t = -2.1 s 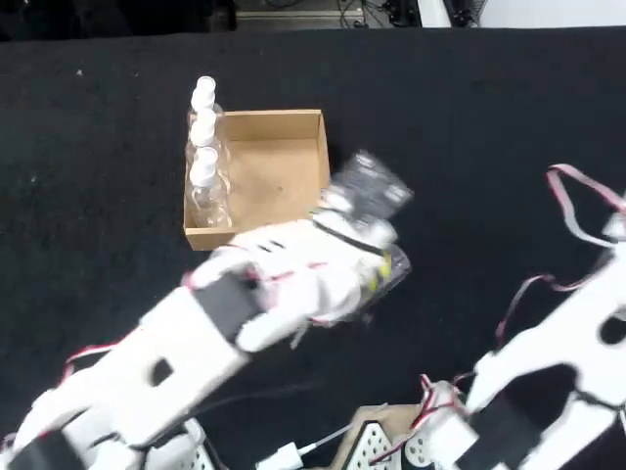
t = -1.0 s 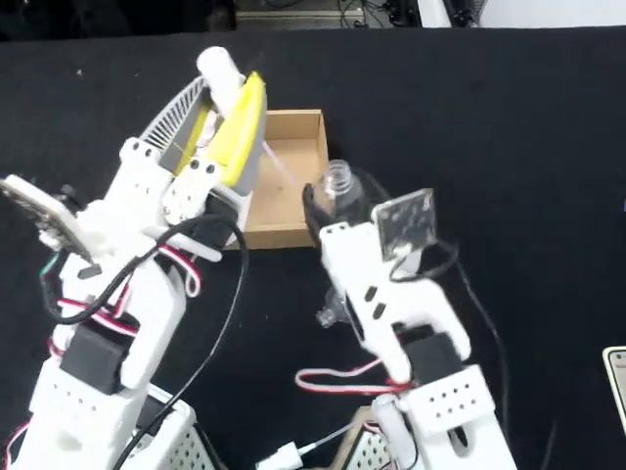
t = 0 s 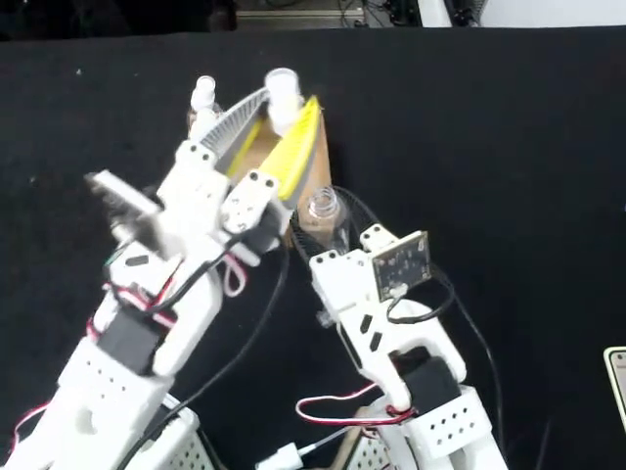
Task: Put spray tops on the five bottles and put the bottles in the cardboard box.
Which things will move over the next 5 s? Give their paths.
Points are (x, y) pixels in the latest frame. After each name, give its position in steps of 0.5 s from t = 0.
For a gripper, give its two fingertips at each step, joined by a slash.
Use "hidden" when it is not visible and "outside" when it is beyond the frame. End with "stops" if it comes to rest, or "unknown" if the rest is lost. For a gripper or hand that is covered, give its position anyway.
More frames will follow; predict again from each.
clear plastic bottle: (324, 225) (334, 218) (343, 210) (335, 197) (298, 177) (276, 163) (267, 165) (262, 165) (260, 162) stops
white spray top: (289, 120) (313, 141) (337, 161) (335, 164) (296, 142) (272, 129) (262, 133) (257, 134) (254, 132) stops
left gripper: (268, 89)/(314, 97) (216, 79)/(270, 84) (165, 69)/(226, 71) (117, 92)/(176, 88) (73, 165)/(119, 147) (67, 196)/(106, 174) (72, 196)/(112, 175) stops
right gripper: (291, 206)/(334, 187) (301, 194)/(347, 177) (310, 182)/(360, 167) (302, 168)/(352, 154) (268, 149)/(311, 135) (247, 139)/(287, 124) (241, 143)/(278, 129) (237, 142)/(272, 130) (234, 138)/(268, 125) (233, 137)/(267, 124) (235, 135)/(270, 120)

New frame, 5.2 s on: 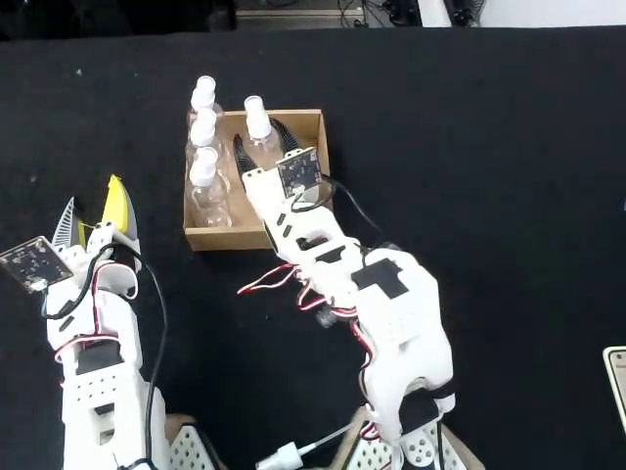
white spray top: (258, 127) (258, 127) (258, 128) (252, 137) (259, 140) (267, 137) (267, 134) (259, 130) stops
right gripper: (237, 134)/(272, 118) (237, 134)/(272, 119) (237, 135)/(272, 120) (231, 145)/(284, 120) (231, 143)/(300, 115) (232, 128)/(306, 100) (243, 89)/(332, 64) (333, 85)/(434, 73) (465, 159)/(558, 168) (422, 224)/(465, 201) (379, 289)/(372, 233)

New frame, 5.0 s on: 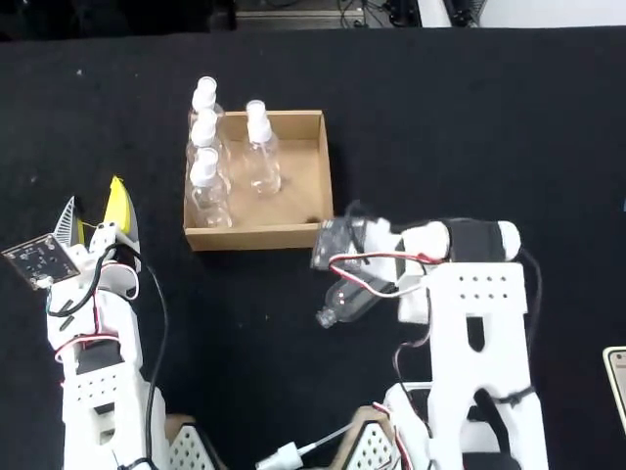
clear plastic bottle: (366, 284) (366, 284) (369, 299) (392, 304) (426, 298) (440, 297) (457, 275) (493, 245) (529, 247) (604, 269) hidden
left gripper: (73, 196)/(114, 175) (73, 196)/(114, 175) (73, 196)/(114, 175) (73, 196)/(114, 175) (73, 196)/(114, 175) (73, 196)/(114, 175) (65, 197)/(106, 176) (86, 209)/(129, 198) (171, 233)/(216, 251) (293, 360)/(311, 399) (287, 399)/(302, 436)
right gripper: (379, 289)/(372, 233) (379, 305)/(352, 260) (371, 322)/(357, 278) (385, 324)/(393, 280) (415, 314)/(442, 274) (424, 311)/(452, 277) (440, 280)/(470, 265) (475, 238)/(515, 246) (513, 233)/(553, 249) (590, 253)/(624, 276) outside

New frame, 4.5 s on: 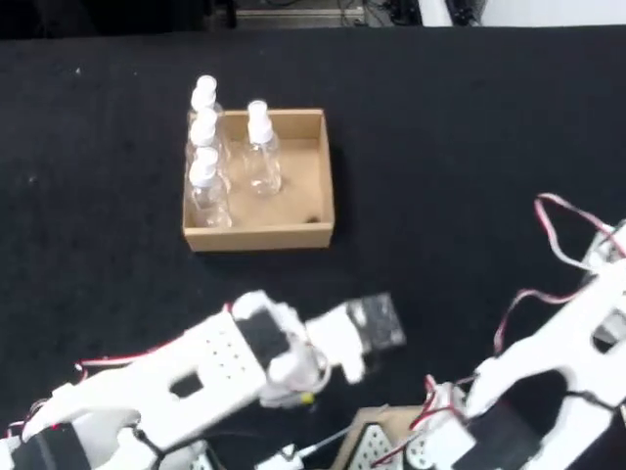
clear plastic bottle: (604, 269) hidden hidden hidden hidden (546, 217) (446, 214) (411, 234) (397, 240) stops
white spray top: (301, 448) (301, 448) (301, 448) hidden hidden (225, 137) (78, 125) (71, 231) (91, 275) (97, 283) (102, 289)
left gripper: (293, 360)/(311, 399) (287, 399)/(302, 436) (279, 434)/(290, 460) (275, 421)/(285, 442) (274, 376)/(283, 396) (203, 224)/(227, 246) (61, 174)/(89, 183) (51, 260)/(76, 273) (63, 306)/(79, 326) (60, 297)/(79, 305) (53, 279)/(78, 269)
right gripper: (590, 253)/(624, 276) outside outside outside outside (530, 203)/(570, 219) (428, 203)/(469, 208) (391, 226)/(432, 227) (377, 233)/(417, 232) stops

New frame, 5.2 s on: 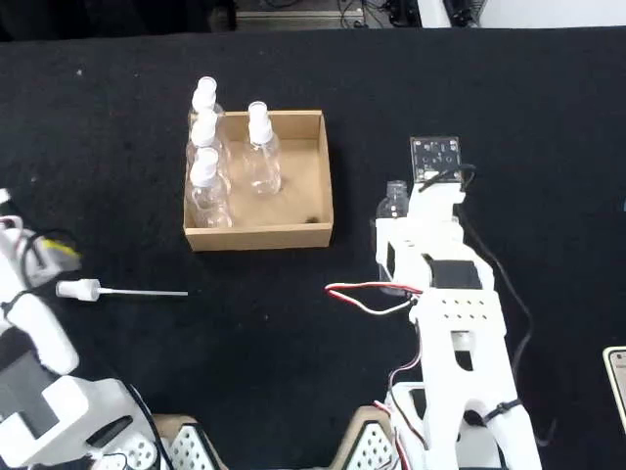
clear plastic bottle: (394, 240) (394, 240) (392, 239) (360, 225) (302, 196) (304, 198) (306, 200) stops
white spray top: (104, 291) (104, 294) (93, 293) (73, 234) (81, 126) (155, 99) (229, 73) (277, 65) (288, 86) (299, 108) (297, 159)
left gripper: (51, 272)/(78, 255) (64, 303)/(75, 275) (58, 295)/(68, 273) (31, 219)/(44, 189) (25, 89)/(41, 48) (112, 57)/(140, 31) (198, 24)/(239, 15) (256, 19)/(304, 21) (271, 56)/(317, 61) (286, 94)/(330, 102) (262, 104)/(330, 131)
right gripper: (375, 233)/(415, 232) (375, 233)/(415, 232) (371, 231)/(413, 229) (335, 218)/(380, 208) (270, 201)/(319, 174) (271, 200)/(321, 173) stops

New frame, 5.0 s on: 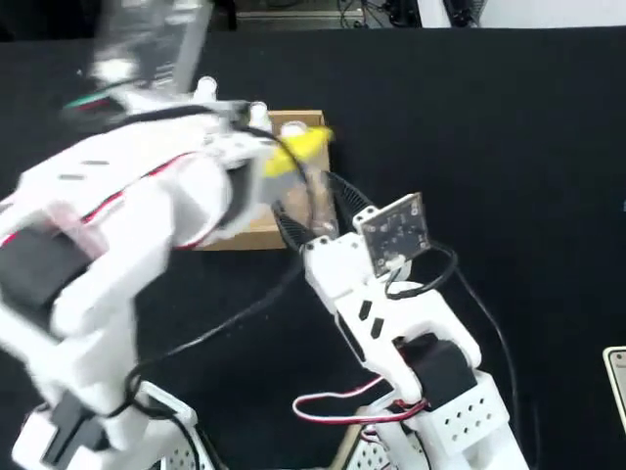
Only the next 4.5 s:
clear plastic bottle: (307, 202) (318, 179) (306, 178) (296, 177) (296, 179) (293, 182) (295, 187) (299, 182) (302, 176) (300, 182)
white spray top: (297, 159) (324, 139) (308, 140) (295, 141) (294, 143) (291, 146) (294, 152) (299, 143) (307, 129) (308, 137)
left gripper: (262, 104)/(330, 131) (70, 110)/(111, 121) (86, 161)/(120, 164) (98, 204)/(129, 200) (101, 208)/(131, 205) stops
right gripper: (273, 200)/(325, 171) (291, 160)/(343, 147) (280, 162)/(328, 151) (272, 165)/(315, 155) (270, 167)/(313, 157) (267, 169)/(310, 158) (271, 177)/(313, 165) (273, 178)/(322, 164) (270, 177)/(332, 161) (307, 181)/(376, 179)

